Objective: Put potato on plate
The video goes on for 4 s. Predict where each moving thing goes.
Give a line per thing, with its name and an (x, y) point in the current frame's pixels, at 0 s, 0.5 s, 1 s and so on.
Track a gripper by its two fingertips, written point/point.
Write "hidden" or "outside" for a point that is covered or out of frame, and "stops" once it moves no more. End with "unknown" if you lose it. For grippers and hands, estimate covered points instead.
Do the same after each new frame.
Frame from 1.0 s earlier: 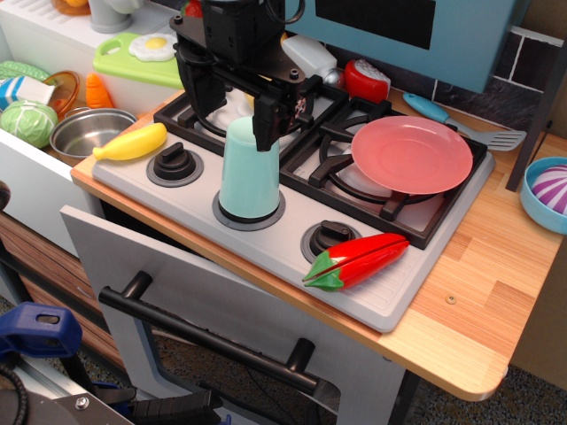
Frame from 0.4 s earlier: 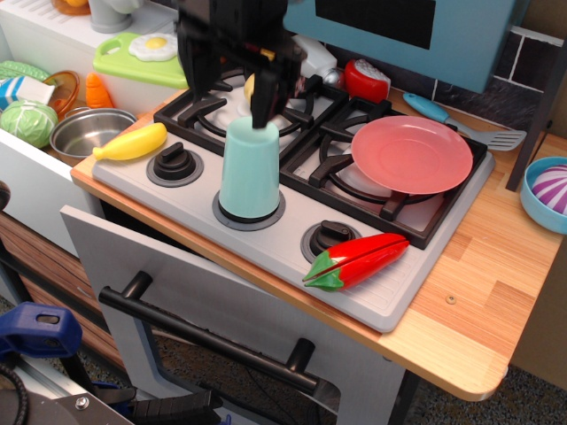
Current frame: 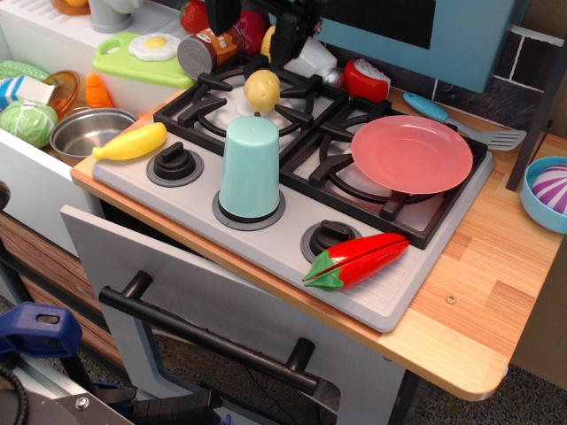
yellow potato: (262, 90) (262, 90) (262, 90) (261, 91) (260, 92) (258, 94) (254, 95) (312, 106) (355, 123)
black robot gripper: (220, 34)/(278, 67) (230, 48)/(279, 76) (245, 51)/(290, 73) (242, 69)/(285, 91) (238, 88)/(281, 109) (237, 92)/(277, 112) (236, 96)/(275, 115) (292, 107)/(334, 131) (338, 125)/(375, 151)

